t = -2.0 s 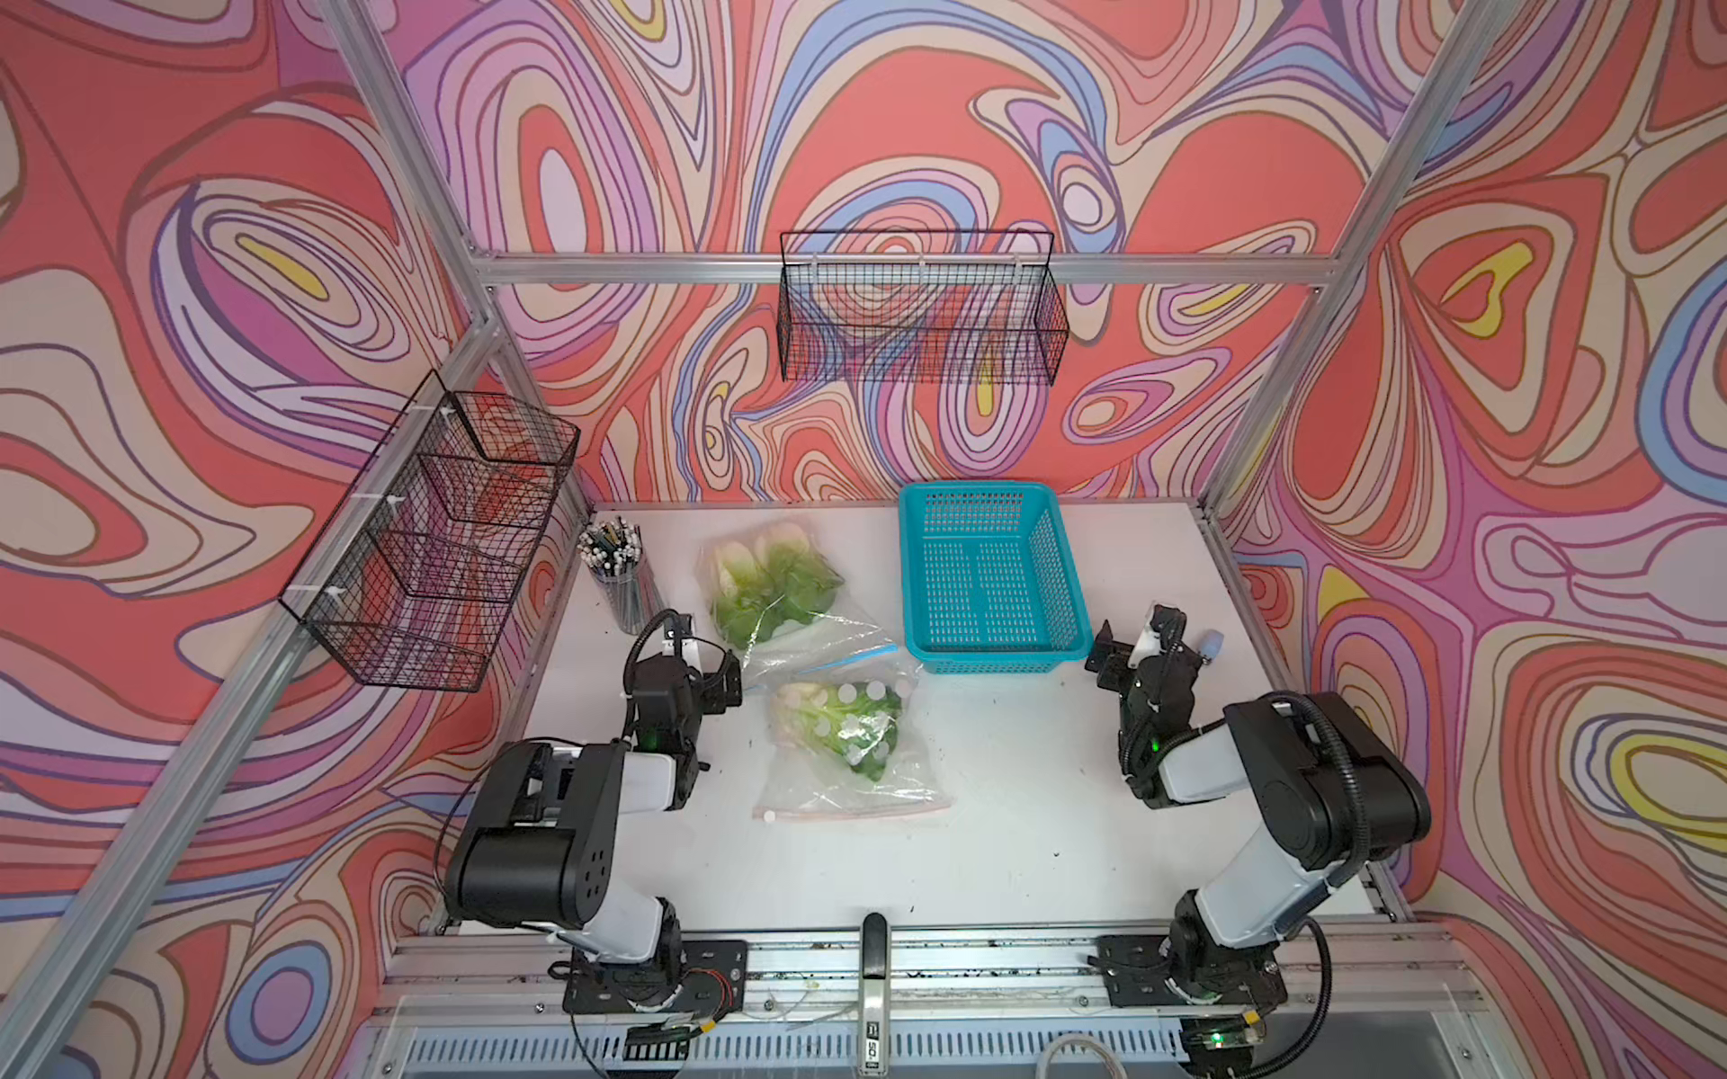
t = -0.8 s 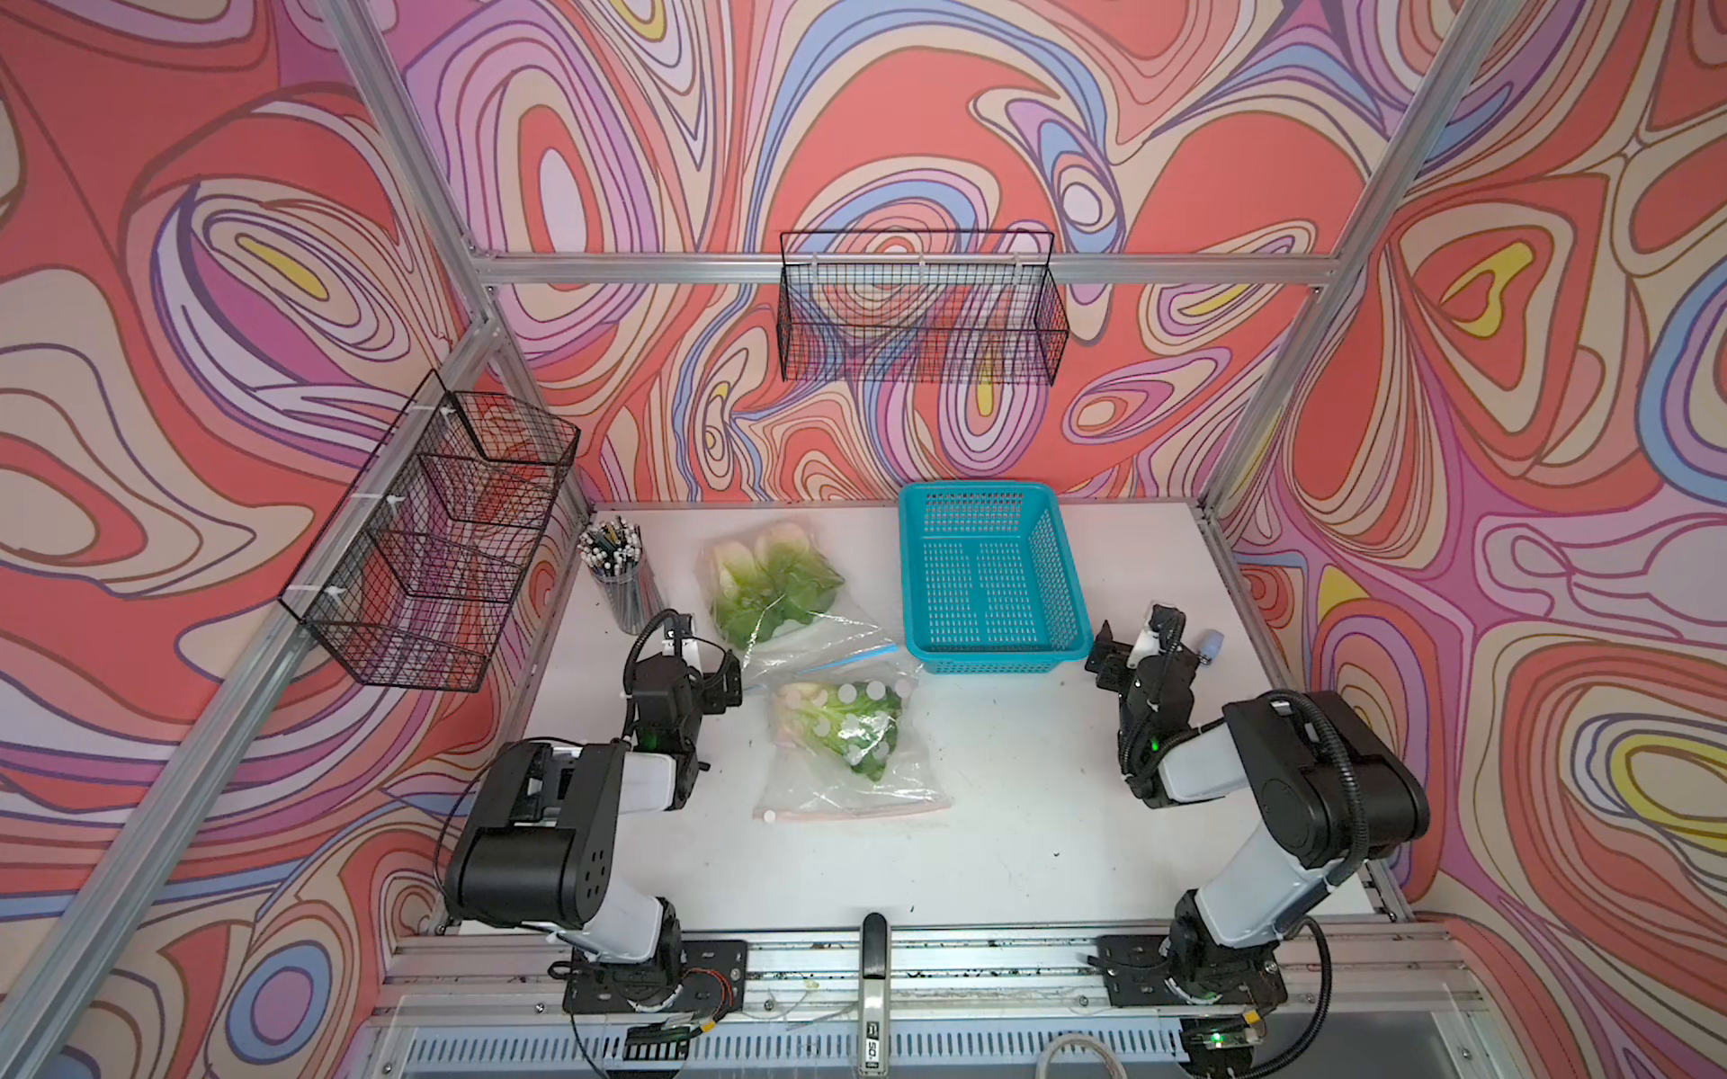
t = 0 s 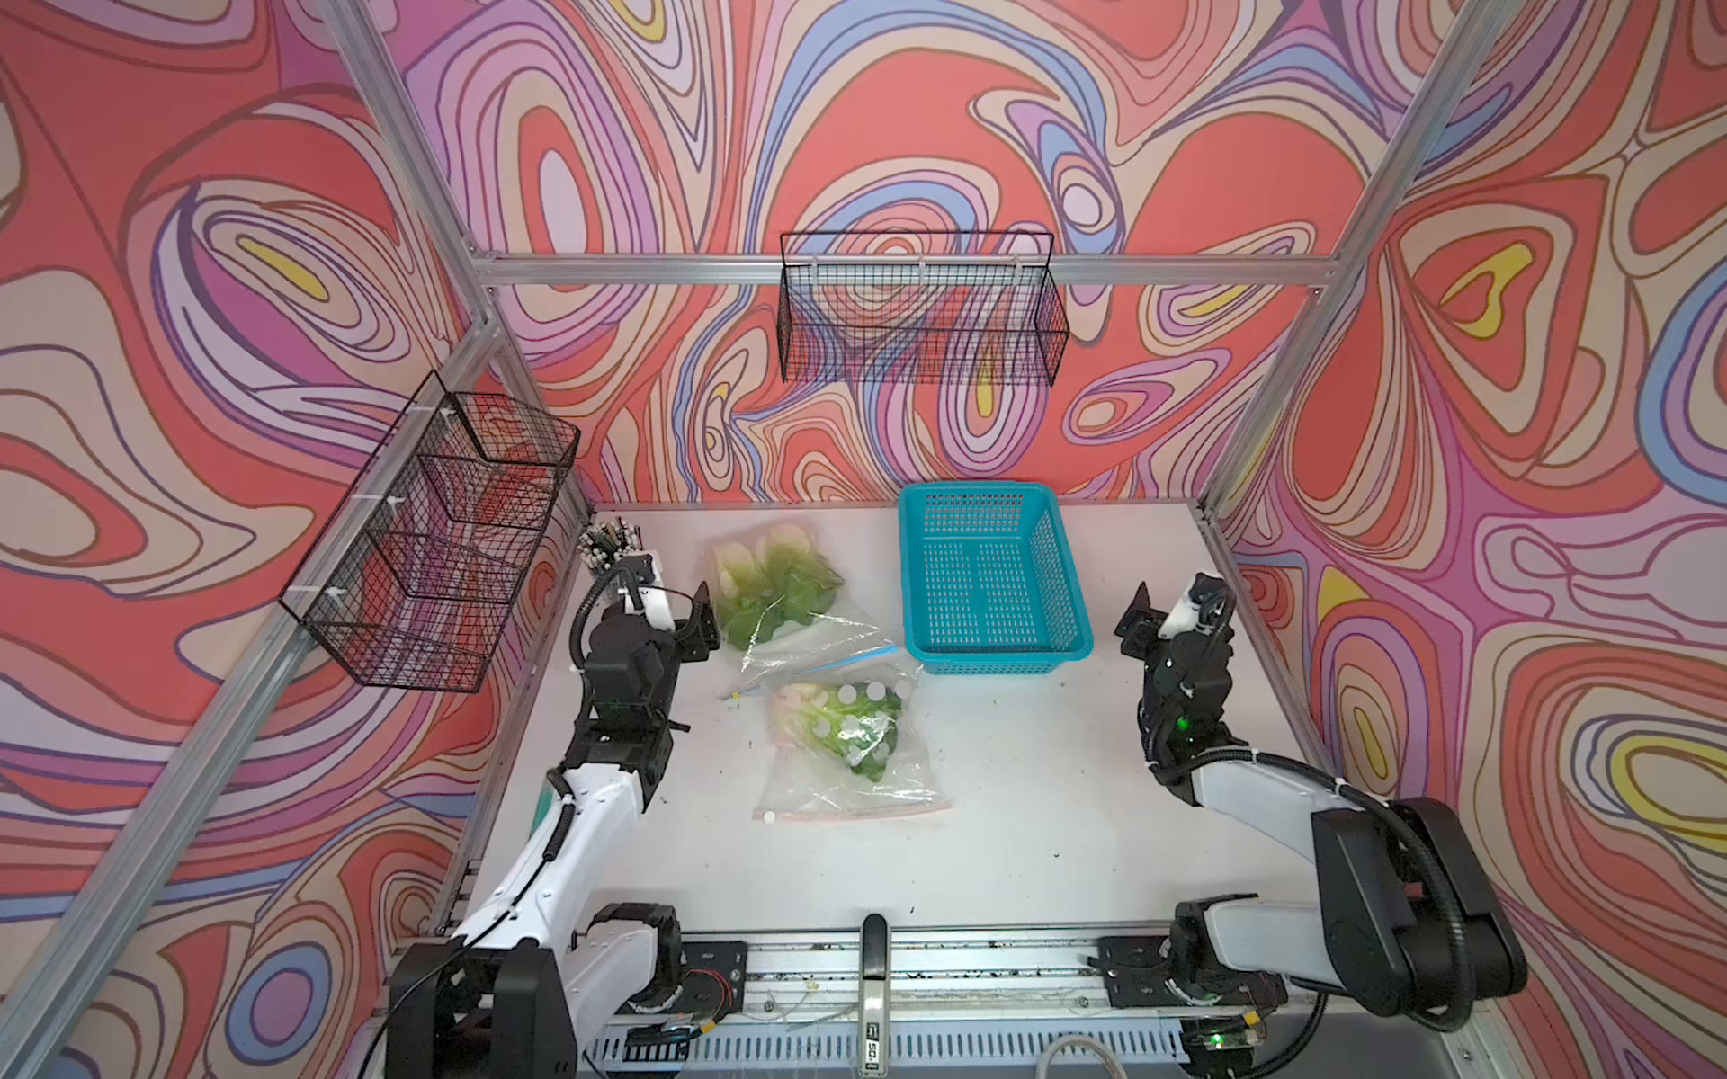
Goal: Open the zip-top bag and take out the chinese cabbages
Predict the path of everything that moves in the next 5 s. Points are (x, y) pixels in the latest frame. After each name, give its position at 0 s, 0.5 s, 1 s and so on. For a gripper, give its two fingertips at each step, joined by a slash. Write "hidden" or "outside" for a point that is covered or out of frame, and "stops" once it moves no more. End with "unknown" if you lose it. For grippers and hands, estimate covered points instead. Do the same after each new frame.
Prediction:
clear zip-top bag of chinese cabbages with pink zipper: (847, 745) (847, 745) (847, 745) (847, 745) (847, 745) (847, 745) (845, 746) (837, 734) (825, 700) (819, 677) (823, 674)
left gripper: (656, 591)/(704, 588) (756, 615)/(777, 610) (756, 658)/(775, 650) (759, 681)/(776, 669) (766, 694)/(782, 681) (769, 699)/(785, 685) (769, 699)/(785, 685) (765, 694)/(784, 682) (754, 684)/(780, 676) (751, 679)/(779, 678) (768, 687)/(791, 696)
right gripper: (1139, 588)/(1185, 596) (1069, 553)/(1104, 556) (895, 679)/(917, 670) (852, 772)/(871, 758) (876, 828)/(895, 807) (906, 821)/(922, 804) (905, 807)/(919, 796) (898, 781)/(905, 777) (868, 716)/(874, 718) (852, 669)/(857, 674) (847, 668)/(853, 674)

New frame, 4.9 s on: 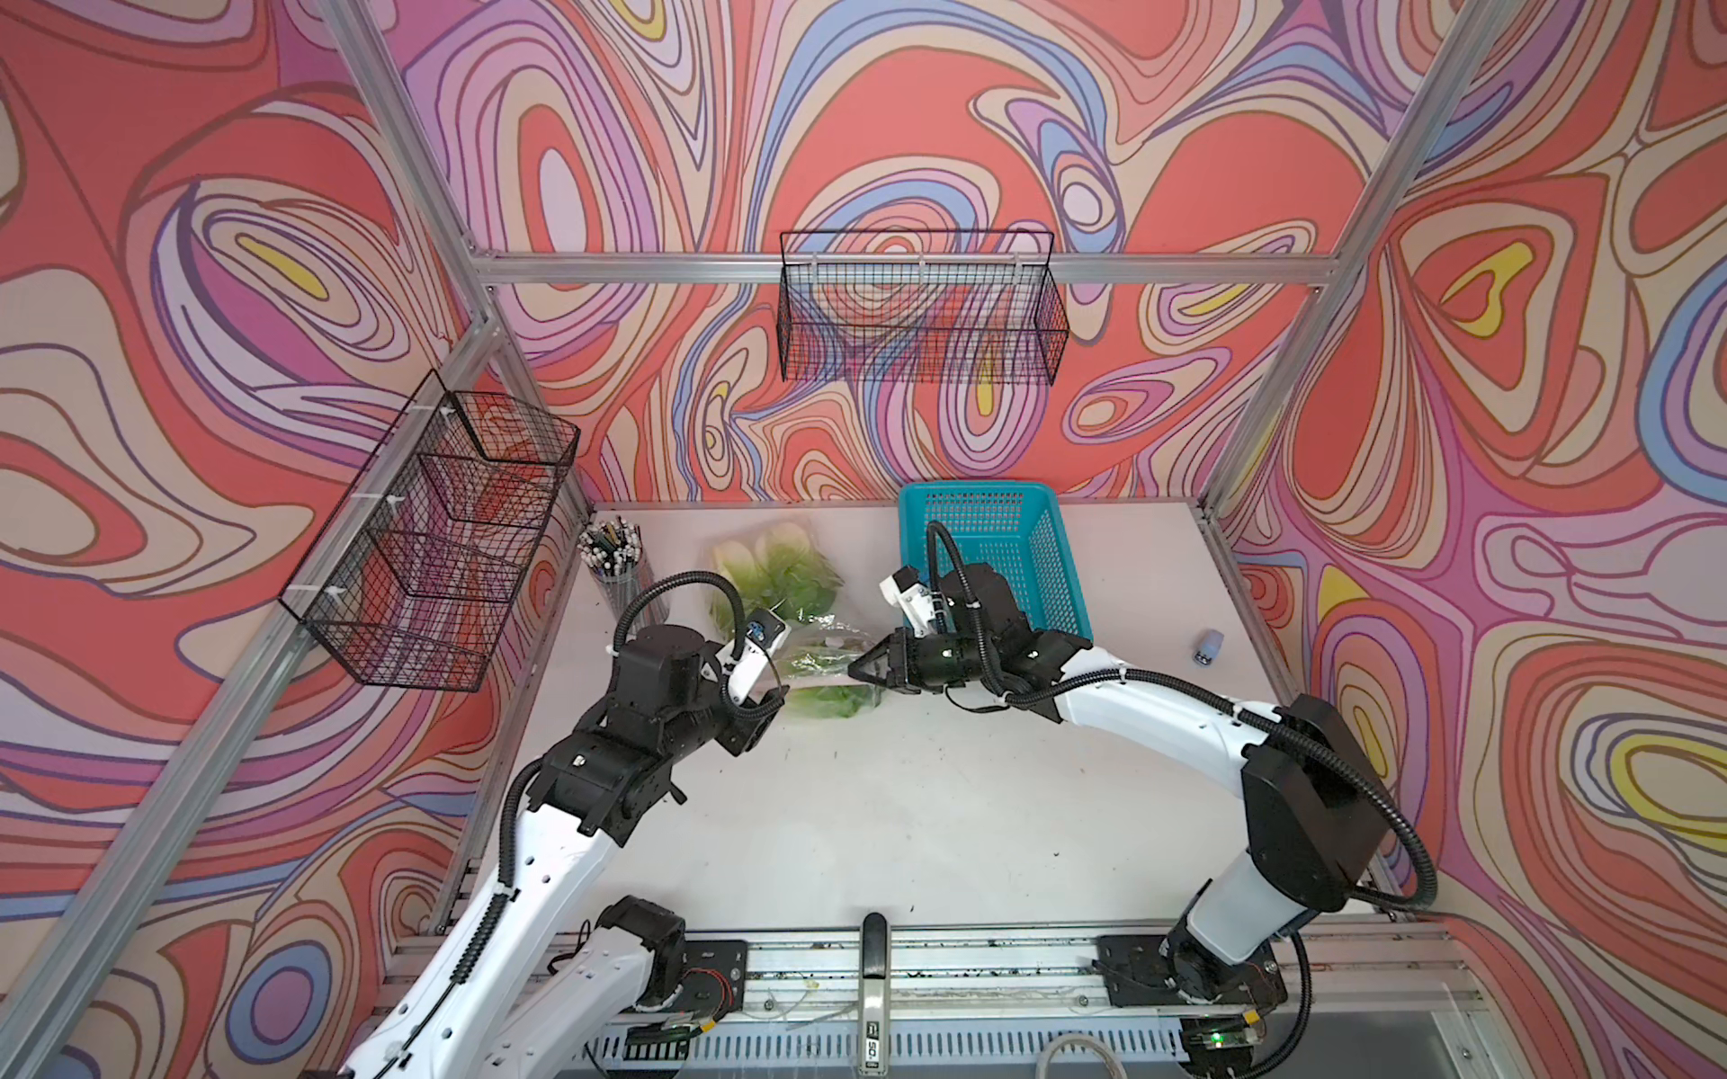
clear zip-top bag of chinese cabbages with pink zipper: (823, 674) (823, 674) (825, 676) (827, 678) (831, 679) (839, 716) (840, 724) stops
left gripper: (764, 685)/(788, 691) (785, 693)/(802, 720) (795, 692)/(812, 715) (804, 691)/(819, 714) (809, 693)/(822, 719) (816, 694)/(830, 718) (820, 696)/(834, 718) (820, 696)/(834, 718) (820, 696)/(834, 718) (794, 698)/(808, 724) (732, 679)/(747, 687)
right gripper: (847, 669)/(853, 674) (847, 666)/(853, 672) (846, 671)/(851, 677) (847, 669)/(852, 676) (852, 655)/(857, 666) (880, 637)/(898, 661) (859, 675)/(883, 698) (861, 698)/(887, 714) (861, 694)/(885, 710) (865, 700)/(883, 709) (873, 701)/(885, 707)

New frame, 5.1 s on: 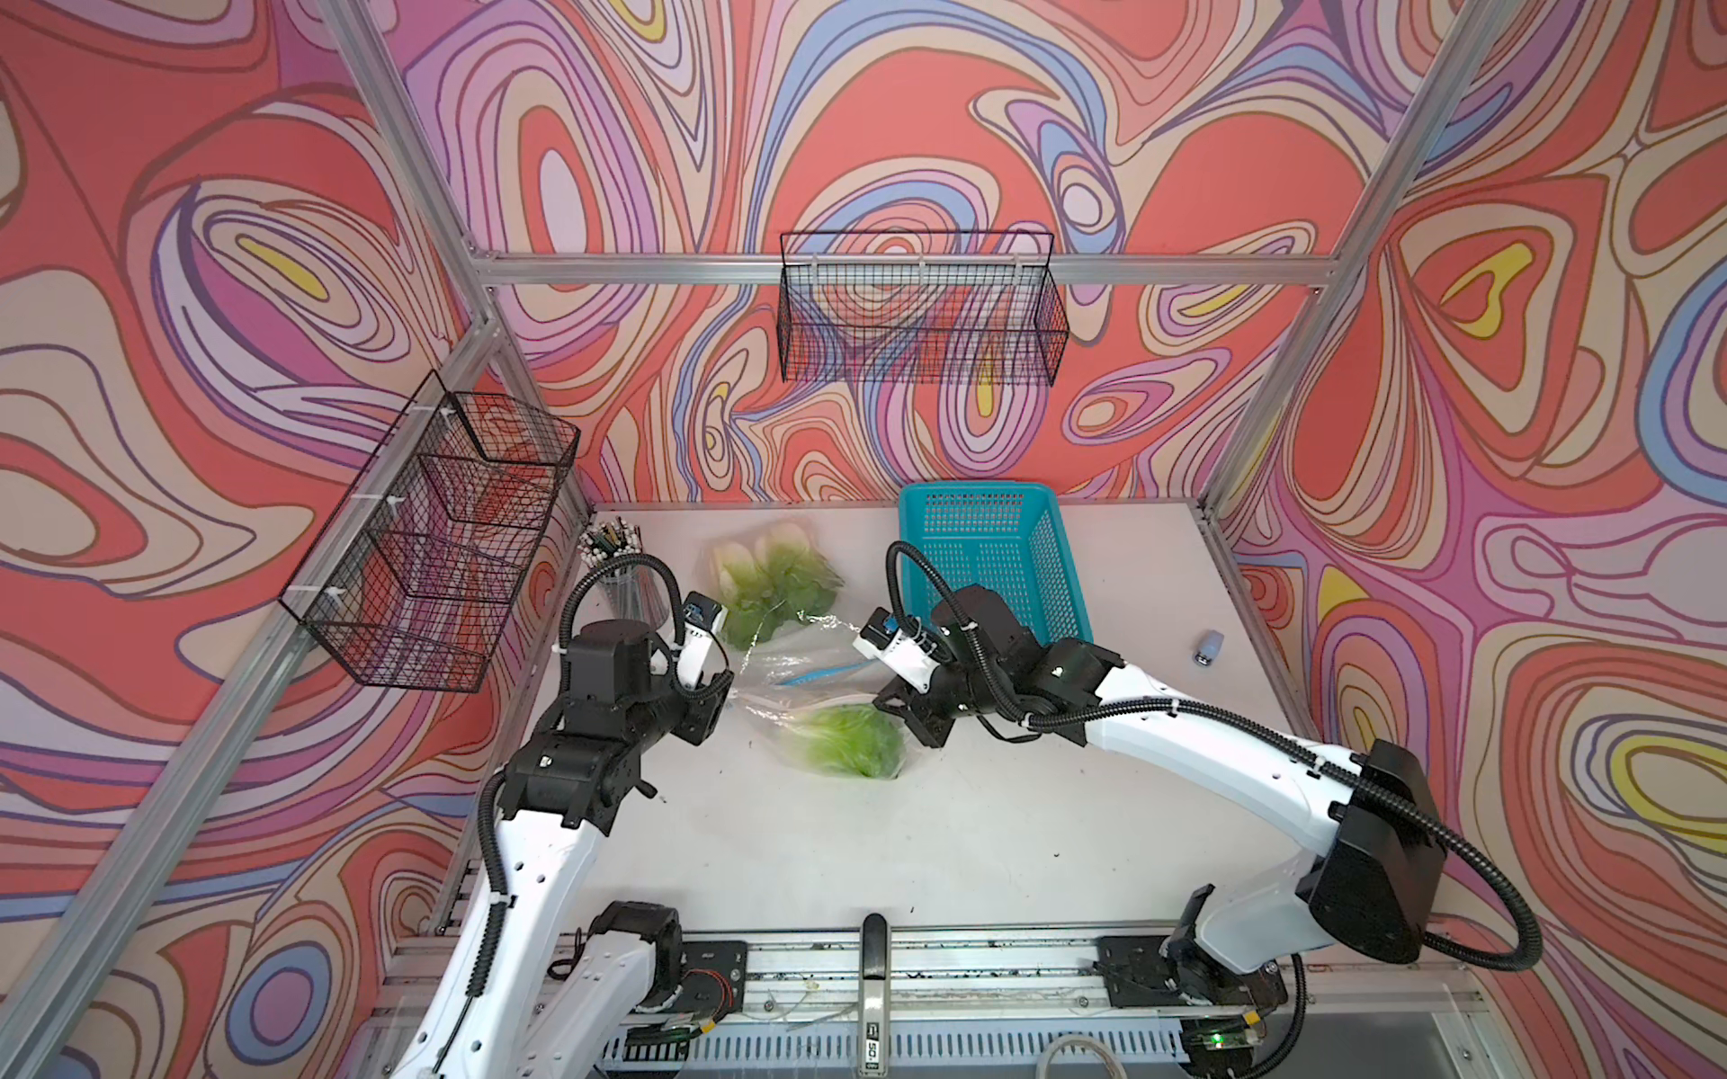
right gripper: (874, 701)/(885, 707) (877, 701)/(885, 707) (877, 701)/(885, 707) (877, 701)/(885, 707) (877, 701)/(885, 707) (829, 701)/(843, 715) (781, 701)/(802, 724) (756, 713)/(777, 741) (737, 728)/(756, 761) stops

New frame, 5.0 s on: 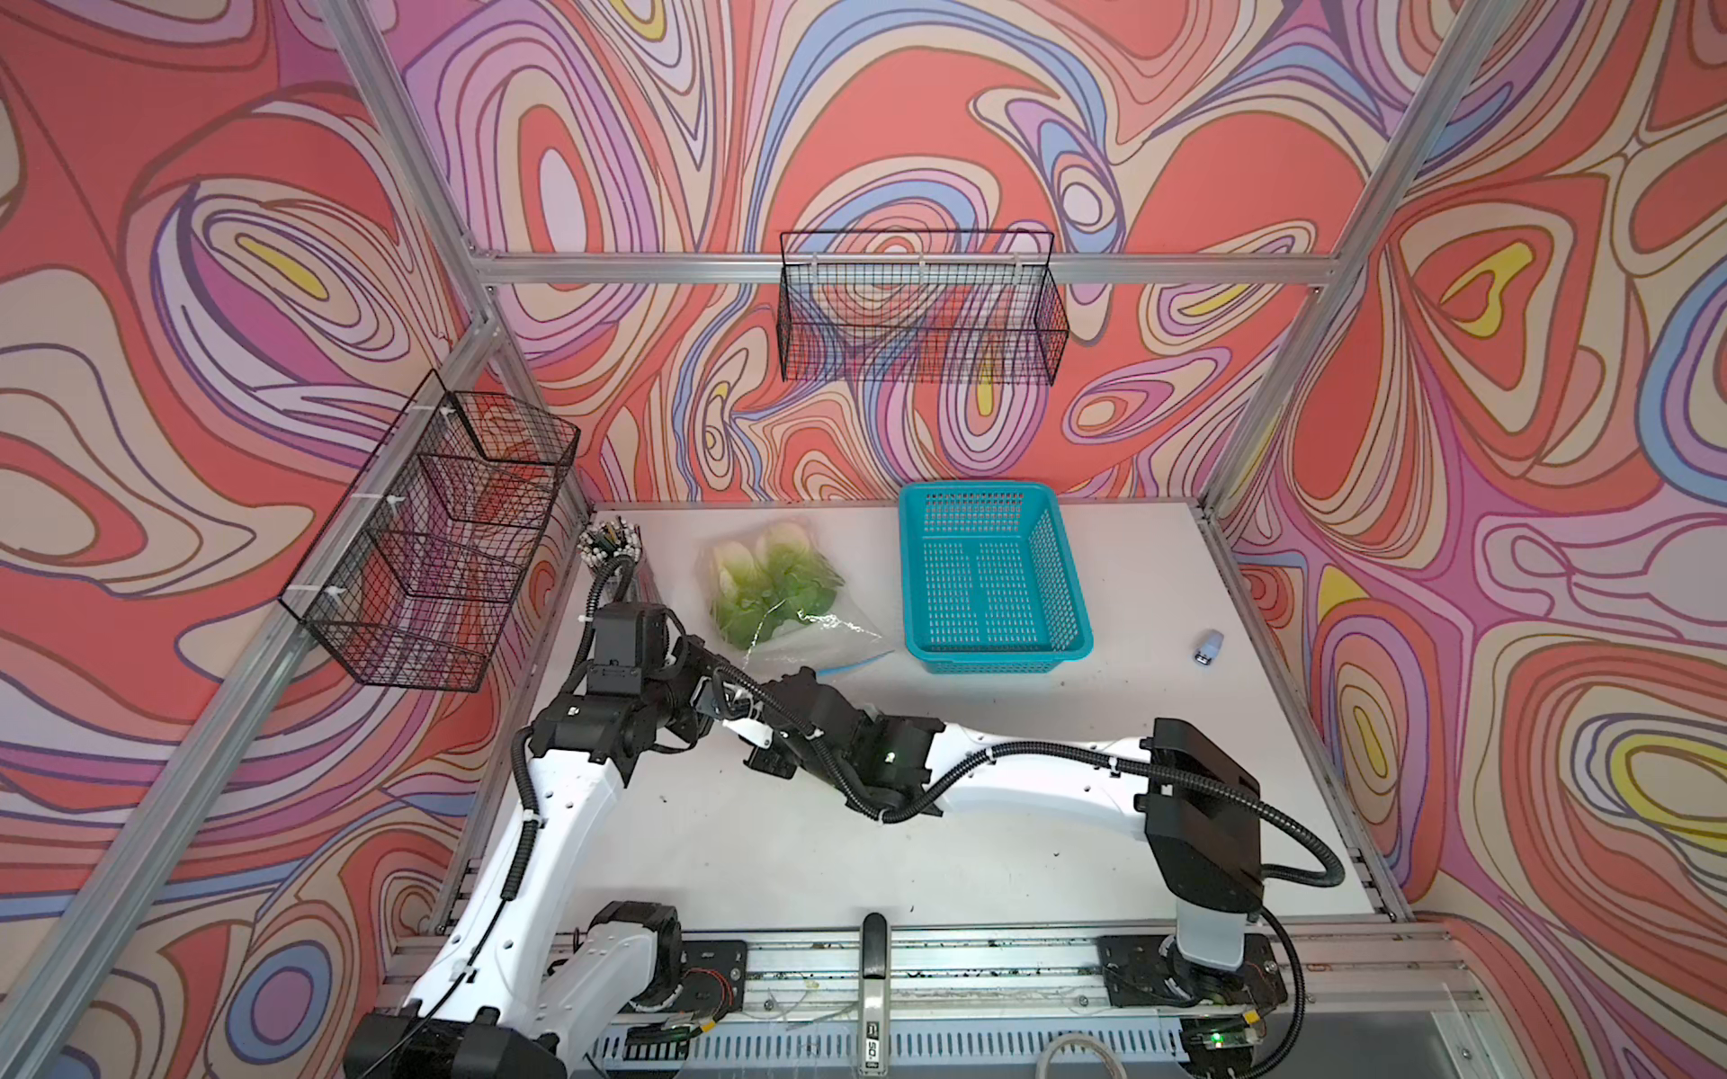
right gripper: (731, 723)/(747, 758) (731, 723)/(747, 758) (734, 723)/(750, 758) (737, 715)/(756, 747) (738, 713)/(756, 744) (739, 712)/(755, 741) (739, 710)/(754, 738) (746, 713)/(759, 738) (759, 716)/(773, 740) (776, 719)/(789, 743) (807, 728)/(820, 751)

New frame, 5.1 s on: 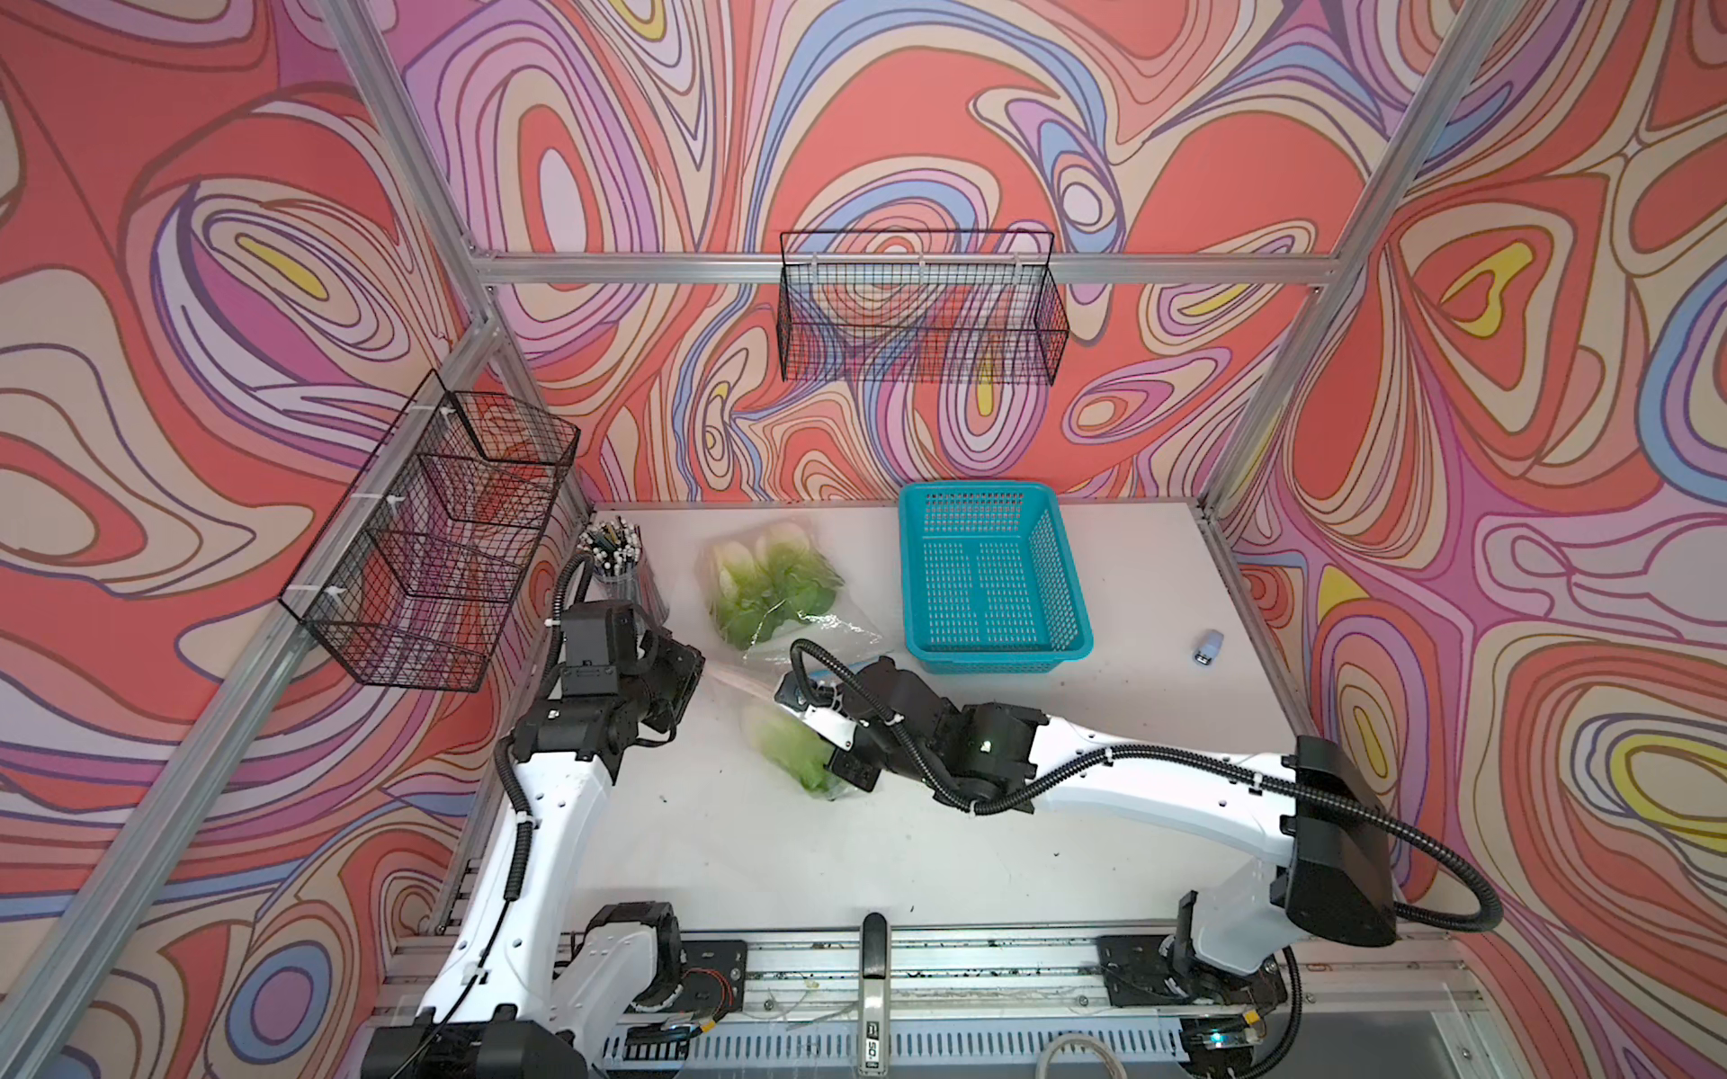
clear zip-top bag of chinese cabbages with pink zipper: (793, 736) (785, 734) (783, 733) (782, 732) (774, 734) (766, 727) (769, 714) (775, 706) stops
left gripper: (699, 661)/(704, 669) (691, 655)/(696, 664) (688, 652)/(691, 662) (688, 648)/(691, 660) (682, 652)/(684, 672) (670, 640)/(678, 661) (727, 610)/(735, 632) (777, 621)/(785, 640) (782, 628)/(773, 656) (774, 639)/(756, 674) (770, 651)/(746, 686)
right gripper: (815, 731)/(828, 753) (835, 742)/(846, 764) (846, 747)/(857, 769) (852, 747)/(863, 771) (840, 744)/(851, 767) (837, 731)/(848, 750) (842, 691)/(855, 710) (842, 665)/(853, 676) (849, 649)/(858, 658) stops

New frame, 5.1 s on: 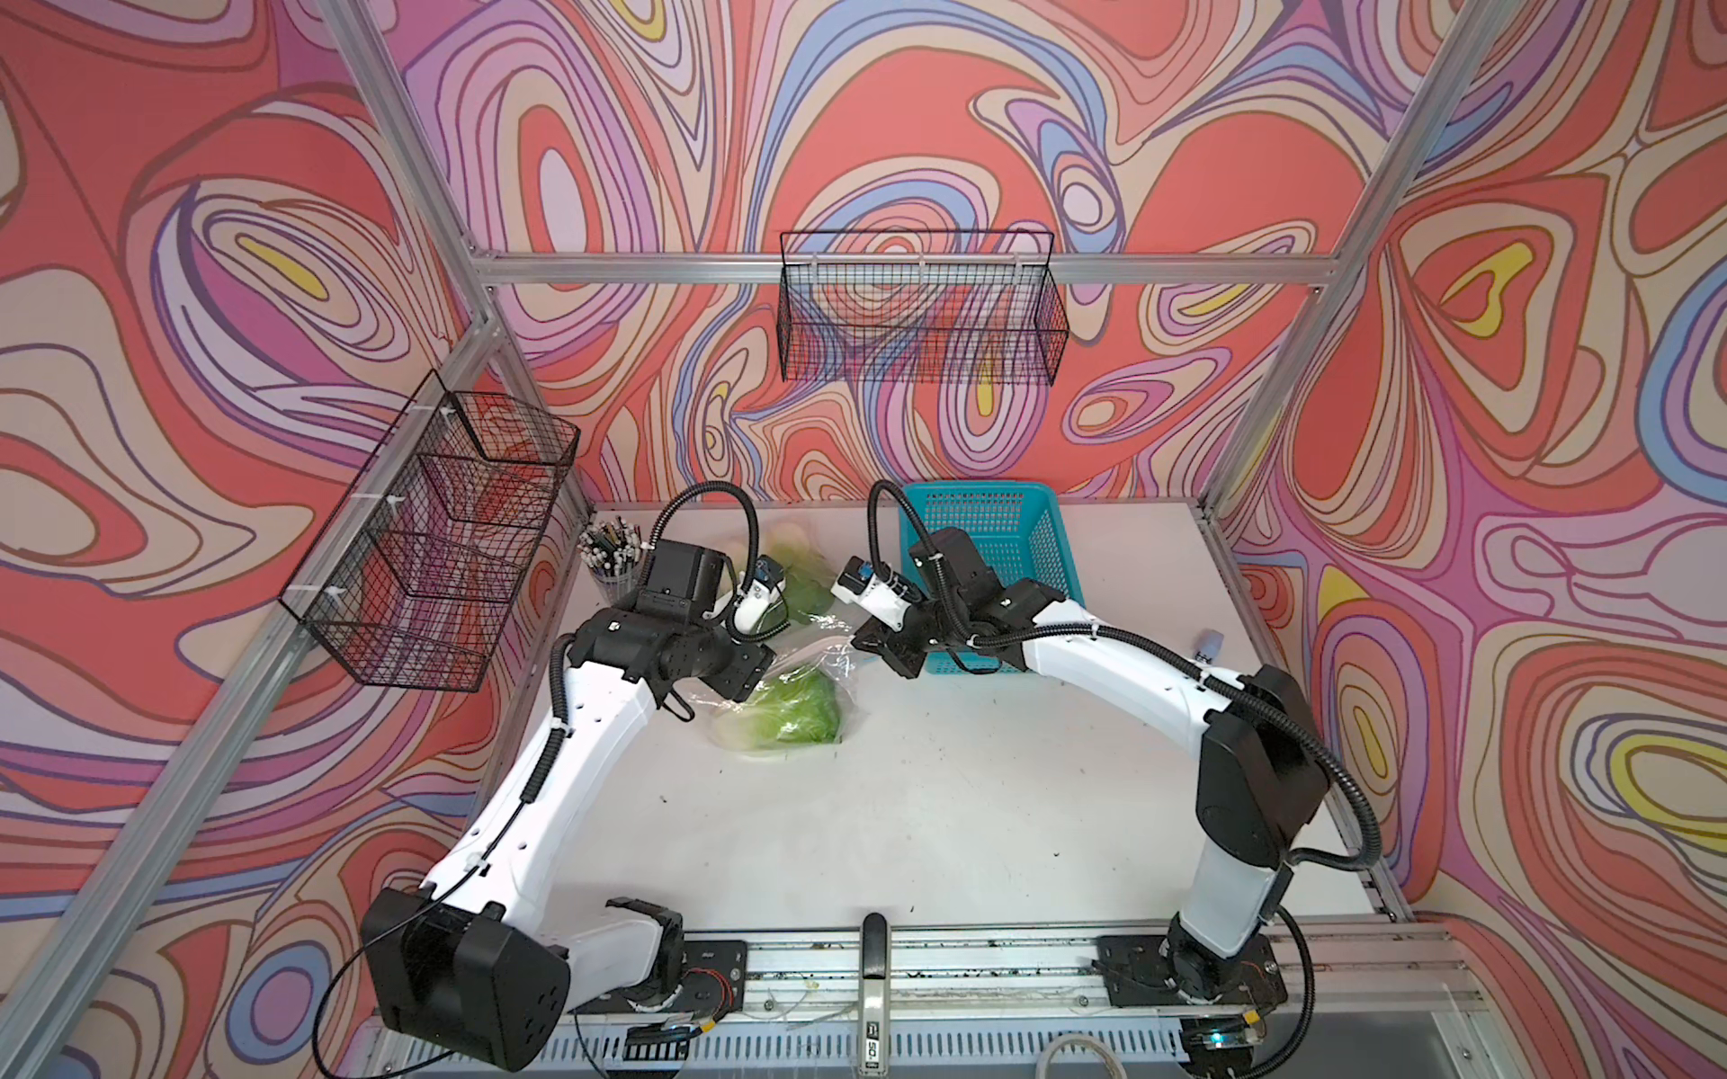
left gripper: (769, 653)/(745, 688) (768, 658)/(747, 685) (765, 661)/(752, 680) (763, 658)/(752, 674) (760, 658)/(751, 672) (757, 653)/(751, 666) (756, 642)/(754, 655) (786, 658)/(784, 672) (798, 666)/(795, 679) (806, 665)/(803, 678) (812, 664)/(810, 677)
right gripper: (853, 639)/(858, 645) (855, 639)/(861, 645) (855, 639)/(861, 645) (852, 639)/(857, 644) (847, 637)/(852, 643) (843, 624)/(848, 630) (836, 603)/(841, 611) (805, 666)/(813, 674) (804, 684)/(812, 692) stops

